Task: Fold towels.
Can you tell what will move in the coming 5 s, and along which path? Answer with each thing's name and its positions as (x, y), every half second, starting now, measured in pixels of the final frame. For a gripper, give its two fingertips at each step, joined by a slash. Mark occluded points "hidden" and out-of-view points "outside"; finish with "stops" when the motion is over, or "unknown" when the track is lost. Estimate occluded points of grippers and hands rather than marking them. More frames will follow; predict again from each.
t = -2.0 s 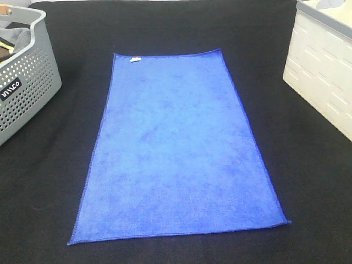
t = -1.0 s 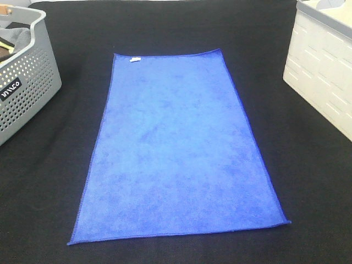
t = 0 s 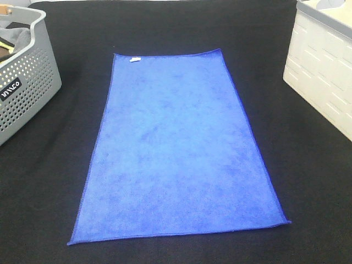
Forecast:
left gripper: outside outside outside outside outside (13, 156)/(11, 162) (62, 190)/(59, 199) (83, 215)/(80, 224) (105, 206)/(102, 215) (98, 212)/(94, 221) (90, 200)/(87, 209)
right gripper: outside outside outside outside outside (337, 177)/(340, 187) (293, 190)/(296, 200) (270, 195)/(273, 204) (249, 199)/(252, 208) (254, 201)/(257, 210) (256, 198)/(259, 207)

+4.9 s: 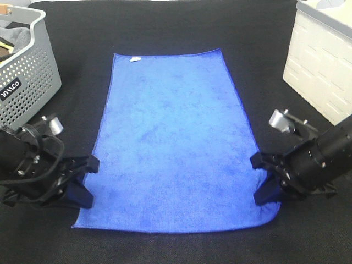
blue towel: (174, 151) (172, 159) (165, 173) (168, 159) (168, 131) (169, 117) (169, 108) (169, 111) stops
left gripper: (93, 199)/(90, 208) (72, 208)/(68, 218) (41, 234)/(36, 247) (46, 199)/(41, 209) (83, 128)/(78, 134) (99, 84)/(95, 88) (109, 67)/(106, 71) (122, 69)/(100, 73) (116, 85)/(88, 91) (105, 103)/(75, 112) (96, 120)/(65, 131)
right gripper: (254, 196)/(257, 205) (267, 212)/(270, 221) (277, 236)/(281, 247) (276, 194)/(280, 204) (255, 108)/(259, 114) (237, 75)/(241, 79) (230, 71)/(234, 74) (225, 76)/(248, 79) (226, 91)/(254, 94) (228, 108)/(257, 113) (231, 123)/(259, 129)

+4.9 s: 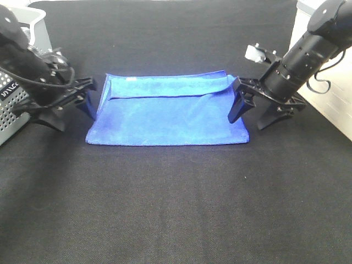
blue towel: (169, 112) (169, 113) (170, 114) (170, 121) (167, 136) (166, 137) (166, 124) stops
left gripper: (95, 119)/(63, 130) (98, 125)/(76, 134) (102, 132)/(89, 137) (100, 143)/(94, 145) (89, 154)/(83, 157) (87, 144)/(81, 147) (99, 113)/(93, 116) (108, 116)/(92, 120) (106, 118)/(78, 122) (105, 128)/(74, 133) (106, 128)/(95, 128)
right gripper: (230, 122)/(260, 129) (232, 126)/(253, 131) (234, 130)/(245, 133) (240, 141)/(244, 143) (249, 154)/(253, 156) (250, 143)/(254, 146) (241, 112)/(245, 115) (230, 116)/(250, 123) (229, 115)/(260, 122) (232, 114)/(264, 119) (233, 114)/(265, 120)

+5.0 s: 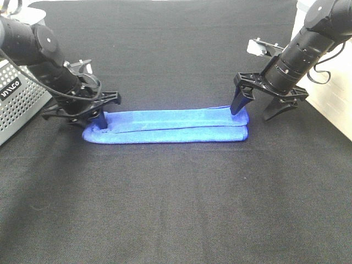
blue towel: (166, 126) (166, 126) (168, 125) (170, 125) (172, 124) (172, 125) stops
left gripper: (106, 128)/(95, 128) (102, 128)/(96, 129) (129, 120)/(122, 121) (157, 111)/(150, 112) (179, 101)/(170, 103) (160, 84)/(145, 89) (142, 67)/(120, 75) (124, 58)/(100, 66) (117, 50)/(93, 57) (97, 25)/(71, 30) outside
right gripper: (233, 114)/(265, 120) (233, 114)/(265, 120) (232, 115)/(265, 122) (232, 117)/(265, 124) (229, 115)/(262, 124) (207, 97)/(239, 110) (184, 78)/(215, 96) (163, 87)/(189, 106) (168, 99)/(191, 116) (188, 92)/(215, 104) (224, 102)/(243, 113)

